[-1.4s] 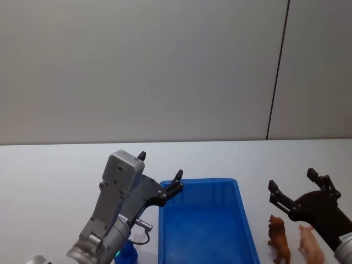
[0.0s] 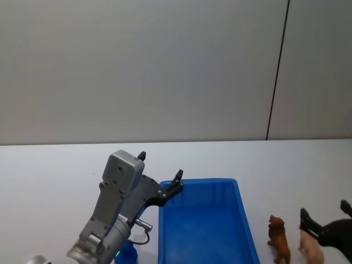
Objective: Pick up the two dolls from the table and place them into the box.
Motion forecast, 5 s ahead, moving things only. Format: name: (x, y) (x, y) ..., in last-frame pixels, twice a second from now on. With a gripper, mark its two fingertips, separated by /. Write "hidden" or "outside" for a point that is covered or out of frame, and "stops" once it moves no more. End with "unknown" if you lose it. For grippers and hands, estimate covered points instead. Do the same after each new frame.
pink toy pig: (311, 246) (311, 246) (311, 246) (312, 245) (311, 237) (300, 208) (262, 190) (226, 203) (196, 231) (186, 240) (186, 240)
robot's right gripper: (303, 214)/(341, 206) (306, 237)/(344, 229) (304, 252)/(337, 244) (308, 251)/(323, 247) (308, 243)/(321, 239) (296, 215)/(309, 210) (259, 194)/(272, 187) (225, 203)/(242, 191) (218, 209)/(248, 190) (240, 205)/(272, 188) (262, 213)/(297, 199)

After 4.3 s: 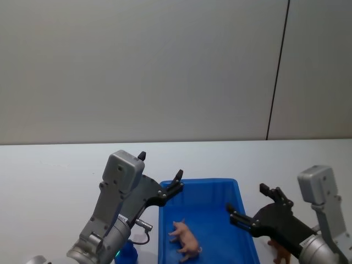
brown toy lion: (279, 239) (279, 239) (279, 239) (279, 239) (279, 239) (278, 233) (278, 207) (249, 185) (204, 223) stops
robot's right gripper: (229, 206)/(261, 188) (255, 208)/(289, 194) (266, 223)/(301, 209) (264, 241)/(297, 228) (267, 249)/(289, 240) (275, 244)/(286, 240) (275, 218)/(286, 213) (246, 197)/(256, 191) (215, 197)/(233, 187) (220, 197)/(251, 182) (248, 193)/(283, 181)

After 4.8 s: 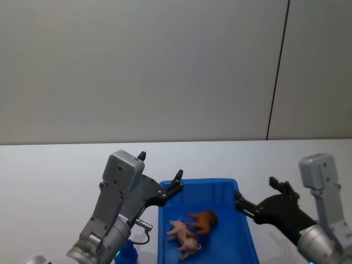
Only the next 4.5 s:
blue toy duck: (126, 254) (126, 254) (126, 254) (126, 254) (126, 254) (126, 254) (127, 248) (127, 242) (132, 232) (152, 204)
robot's left gripper: (143, 155)/(178, 172) (143, 155)/(178, 172) (131, 165)/(166, 181) (115, 187)/(150, 201) (105, 212)/(140, 223) (106, 227)/(139, 238) (115, 238)/(137, 246) (119, 242)/(129, 245) (128, 222)/(134, 224) (152, 194)/(156, 197)
robot's right gripper: (237, 194)/(270, 181) (258, 192)/(294, 182) (265, 192)/(301, 182) (267, 192)/(303, 182) stops

